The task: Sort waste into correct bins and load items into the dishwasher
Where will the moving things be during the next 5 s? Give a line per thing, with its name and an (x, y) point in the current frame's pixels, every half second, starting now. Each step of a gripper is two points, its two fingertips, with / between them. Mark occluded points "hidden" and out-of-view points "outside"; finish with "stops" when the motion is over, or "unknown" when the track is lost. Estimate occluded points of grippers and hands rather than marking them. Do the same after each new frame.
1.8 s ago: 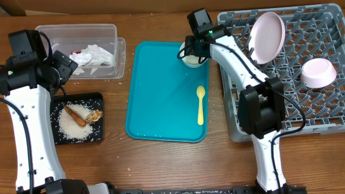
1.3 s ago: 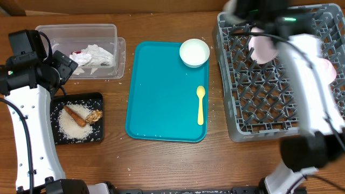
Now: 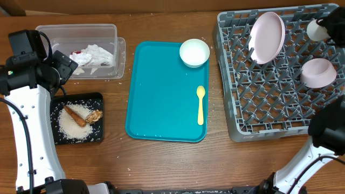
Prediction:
white cup: (318, 30) (304, 40) stops
white bowl: (194, 53) (194, 53) (194, 53) (194, 53) (194, 53) hidden (193, 56) (221, 50) (295, 56) (296, 59) (295, 64)
robot's right gripper: (324, 18)/(336, 31) (311, 17)/(330, 35) outside/(310, 4) (189, 25)/(210, 23) (169, 59)/(187, 54) (177, 63)/(189, 59) (183, 60)/(183, 60) (199, 45)/(199, 45) (297, 43)/(297, 43) (295, 47)/(295, 47) (287, 59)/(287, 59)

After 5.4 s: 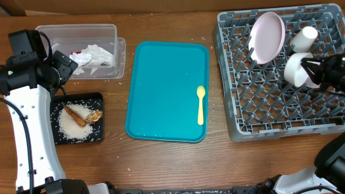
white bowl: (298, 70) (294, 71) (293, 71) (293, 71) (295, 74) (289, 73) (283, 71) (280, 70) (286, 72) stops
robot's right gripper: (302, 60)/(302, 62) (302, 59)/(302, 62) (283, 57)/(292, 67) (271, 60)/(287, 66) (281, 68)/(288, 70) (287, 62)/(287, 62) (301, 49)/(301, 49) (283, 61)/(283, 61) (292, 62)/(292, 62) (292, 57)/(292, 57) (291, 60)/(291, 60)

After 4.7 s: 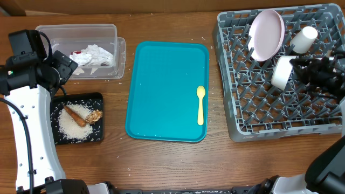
white bowl: (283, 72) (288, 73) (286, 72) (278, 67) (278, 67) (278, 67) (284, 69) (282, 71) (285, 74) (293, 79) (295, 93)
robot's right gripper: (289, 62)/(289, 62) (298, 62)/(298, 62) (315, 66)/(315, 70) (309, 57)/(313, 61) (265, 53)/(277, 57) (263, 61)/(268, 63) (272, 58)/(272, 58) (295, 51)/(295, 51) (292, 62)/(292, 62) (304, 67)/(304, 72) outside

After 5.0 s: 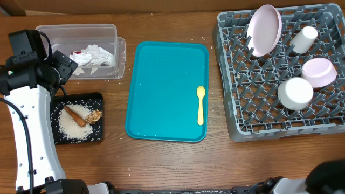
yellow spoon: (201, 105) (201, 105) (201, 105) (196, 106) (194, 106) (194, 106) (194, 106) (187, 106) (181, 102) stops
robot's right gripper: outside (270, 45)/(288, 56) (192, 83)/(213, 86) (187, 97)/(206, 101) (195, 95)/(210, 96) (187, 102)/(197, 102) (187, 104)/(197, 105) (190, 102)/(190, 102) (201, 65)/(209, 66) (171, 100)/(187, 94) (174, 101)/(187, 95)

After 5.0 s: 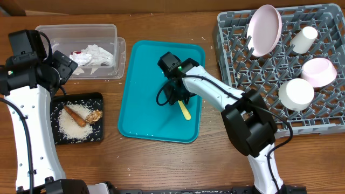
yellow spoon: (180, 101) (182, 97) (204, 71) (248, 25) (237, 48) stops
teal tray: (162, 91) (162, 91) (162, 91) (162, 91) (162, 91) (162, 91) (163, 91) (168, 92) (174, 92) (178, 92) (178, 92)
robot's right gripper: (174, 101)/(187, 95) (181, 100)/(183, 100) (204, 55)/(206, 54) (247, 21)/(248, 21) (230, 26)/(249, 24) (210, 35)/(227, 34) (190, 70)/(195, 70) (197, 106)/(197, 106) (204, 109)/(204, 109) (213, 100)/(213, 100) (212, 78)/(212, 78)

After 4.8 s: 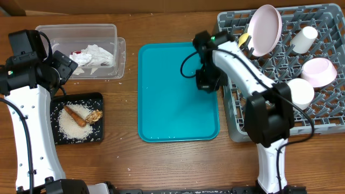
robot's right gripper: (210, 92)/(210, 92) (235, 77)/(245, 77) (238, 95)/(274, 96) (234, 100)/(269, 97) (222, 91)/(251, 81) (236, 102)/(264, 93) (239, 109)/(267, 101) (247, 110)/(276, 104) stops

